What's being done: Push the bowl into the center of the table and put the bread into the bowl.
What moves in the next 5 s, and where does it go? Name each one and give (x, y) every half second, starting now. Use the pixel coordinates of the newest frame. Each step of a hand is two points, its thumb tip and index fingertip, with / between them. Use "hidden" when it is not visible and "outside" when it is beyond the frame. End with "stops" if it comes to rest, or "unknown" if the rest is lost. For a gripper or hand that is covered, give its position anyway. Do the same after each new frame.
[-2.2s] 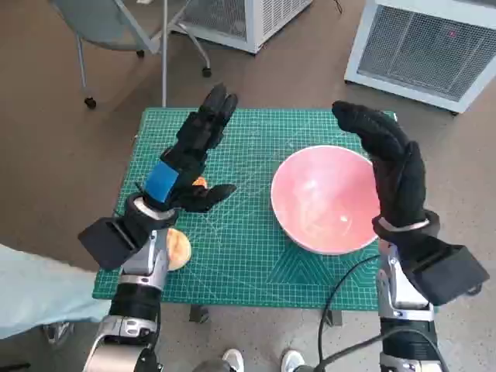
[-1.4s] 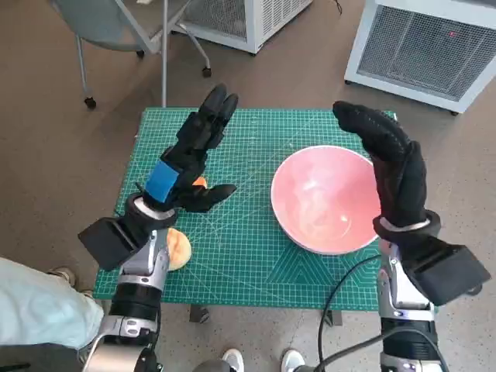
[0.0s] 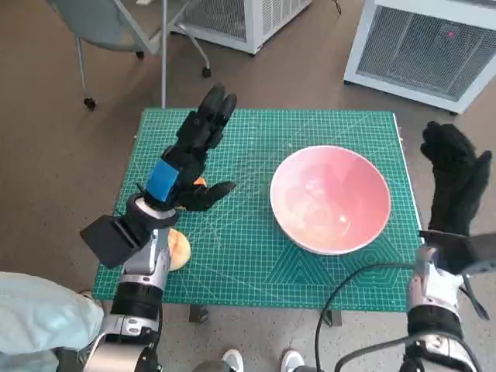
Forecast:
pink bowl: (331, 199) (330, 198) (328, 198) (315, 196) (297, 195) (282, 196) (277, 195) stops
left: (235, 184)/(219, 84) (231, 183)/(215, 83) (228, 182)/(211, 82) (222, 185)/(203, 86) (214, 187)/(194, 90) (209, 189)/(186, 95) (208, 190)/(183, 96) (210, 187)/(185, 93) (212, 184)/(188, 89) (221, 183)/(201, 87) (222, 182)/(208, 81)
right: (487, 152)/(431, 124) (465, 153)/(417, 132) (442, 155)/(403, 140) (423, 149)/(385, 136) (403, 141)/(365, 131) (383, 132)/(346, 125) (376, 125)/(339, 120) (392, 118)/(344, 105) (413, 111)/(353, 89) (423, 146)/(351, 106) (427, 157)/(348, 114)

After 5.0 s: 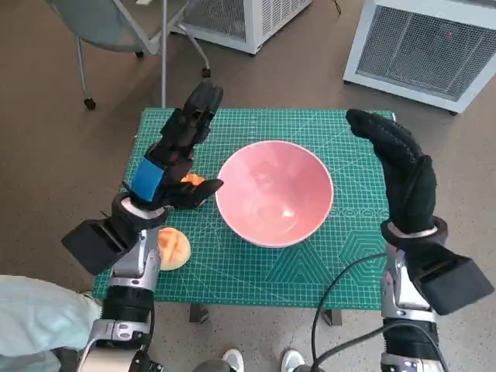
oblong bread loaf: (179, 191) (179, 191) (179, 191) (179, 191) (179, 191) (179, 191) (179, 191) (196, 176) (212, 160) (233, 153) (272, 182)
left: (222, 182)/(208, 81) (222, 184)/(209, 84) (186, 182)/(189, 101) (170, 194)/(182, 128) (171, 204)/(197, 153) (179, 208)/(202, 168) (184, 206)/(202, 171) (199, 192)/(221, 155) (213, 177)/(239, 138) (231, 171)/(262, 131) (263, 197)/(303, 165)
right: (427, 157)/(348, 114) (419, 154)/(341, 114) (417, 152)/(338, 113) (415, 151)/(337, 114) (417, 149)/(338, 113) (416, 149)/(337, 114) (419, 150)/(338, 114) (419, 150)/(337, 115) (419, 151)/(336, 116) (419, 152)/(336, 117) (419, 155)/(337, 120)

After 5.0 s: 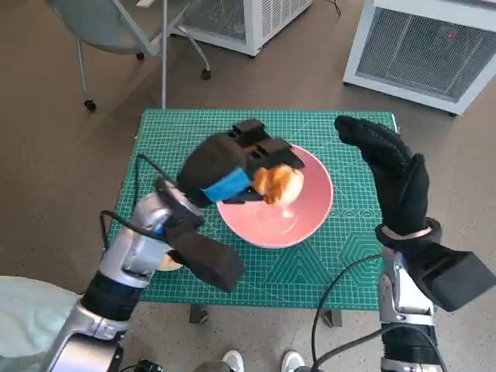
oblong bread loaf: (272, 182) (274, 195) (276, 195) (278, 196) (280, 196) (281, 195) stops
round bread bun: (167, 250) (167, 250) (167, 250) (167, 250) (167, 250) (167, 250) (167, 250) (167, 250) (167, 250) (166, 243) (164, 231)
left: (263, 197)/(303, 165) (264, 208)/(303, 181) (242, 214)/(282, 167) (220, 220)/(260, 153) (194, 231)/(236, 154) (163, 249)/(206, 176) (152, 267)/(196, 198) (157, 278)/(199, 219) (162, 280)/(203, 232) (165, 266)/(197, 233) (166, 246)/(188, 228)

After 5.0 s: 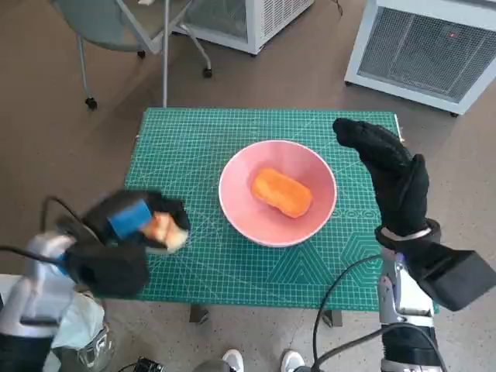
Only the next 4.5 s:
round bread bun: (164, 231) (190, 184) (244, 163) (284, 171) (278, 185) (276, 197) (275, 208) (275, 220) stops
left: (166, 246)/(188, 228) (192, 204)/(212, 182) (245, 186)/(266, 167) (284, 193)/(306, 177) (274, 204)/(312, 176) (271, 194)/(304, 144) (271, 180)/(293, 105) (271, 165)/(283, 66) (264, 156)/(271, 61) (259, 150)/(261, 57)
right: (419, 156)/(336, 122) (418, 155)/(335, 123) (418, 153)/(335, 122) (425, 156)/(341, 123) (439, 155)/(351, 118) (443, 145)/(353, 108) (445, 134)/(352, 96) (446, 122)/(352, 84) (442, 113)/(350, 79) (438, 107)/(348, 75)

